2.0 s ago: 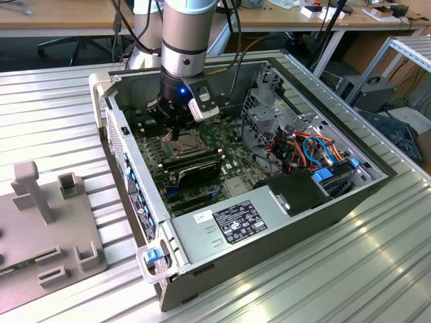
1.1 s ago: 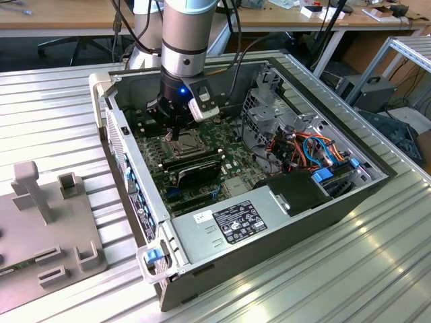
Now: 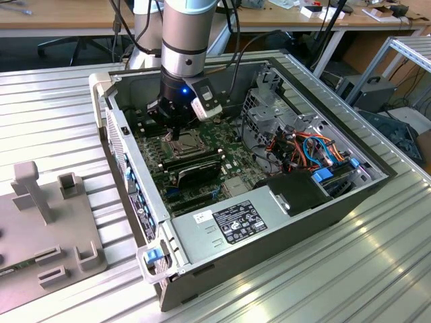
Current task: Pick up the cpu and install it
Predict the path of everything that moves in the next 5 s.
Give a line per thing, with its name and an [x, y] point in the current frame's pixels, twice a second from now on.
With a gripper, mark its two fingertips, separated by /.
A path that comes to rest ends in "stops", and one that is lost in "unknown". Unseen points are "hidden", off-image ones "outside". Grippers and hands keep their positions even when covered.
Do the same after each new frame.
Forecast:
gripper: [176, 138]/[176, 138] [176, 137]/[176, 138] [176, 137]/[176, 138] [176, 137]/[176, 138] [176, 137]/[176, 138] [176, 137]/[176, 137] [176, 137]/[176, 137] [175, 136]/[175, 136] [174, 133]/[173, 133] [172, 130]/[171, 130] [171, 129]/[171, 129]

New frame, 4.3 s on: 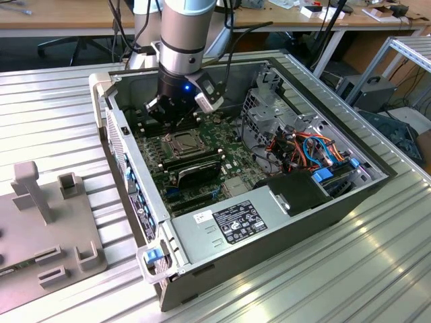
gripper: [172, 131]/[172, 131] [172, 130]/[171, 130] [171, 129]/[171, 129] [171, 126]/[171, 126] [172, 125]/[172, 125] [172, 125]/[172, 125] [174, 125]/[173, 125] [175, 124]/[175, 124] [177, 124]/[176, 124] stops

